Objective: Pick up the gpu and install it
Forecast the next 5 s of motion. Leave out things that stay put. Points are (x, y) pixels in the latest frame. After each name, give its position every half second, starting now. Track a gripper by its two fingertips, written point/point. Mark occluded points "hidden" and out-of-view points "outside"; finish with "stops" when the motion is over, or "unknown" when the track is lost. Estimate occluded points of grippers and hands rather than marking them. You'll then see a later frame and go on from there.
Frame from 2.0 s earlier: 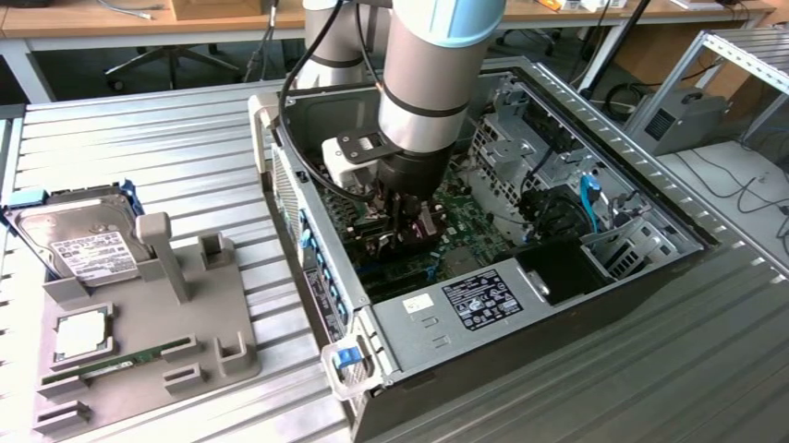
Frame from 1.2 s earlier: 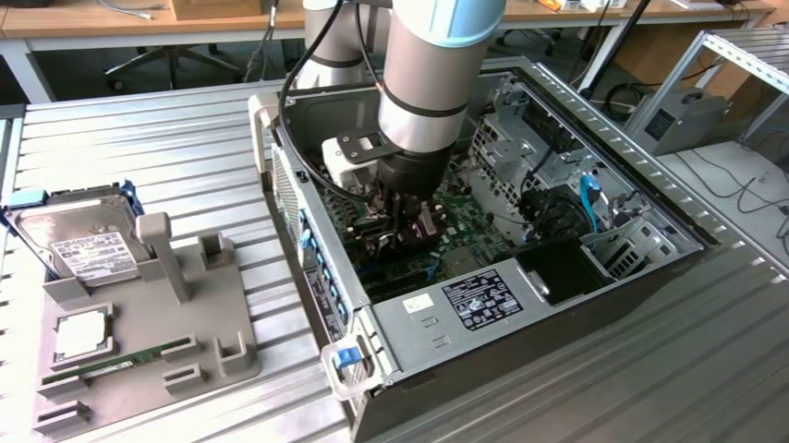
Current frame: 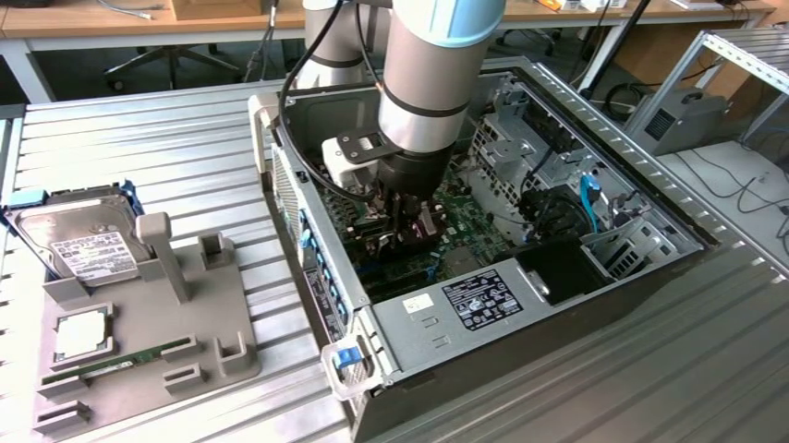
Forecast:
gripper: (391, 230)/(397, 241) (391, 231)/(397, 241) (390, 231)/(396, 241) (389, 232)/(395, 242) (389, 232)/(395, 242) (387, 228)/(397, 246) (387, 226)/(398, 245) (388, 220)/(399, 239) (390, 213)/(401, 232) (391, 204)/(402, 223) (392, 197)/(404, 216)

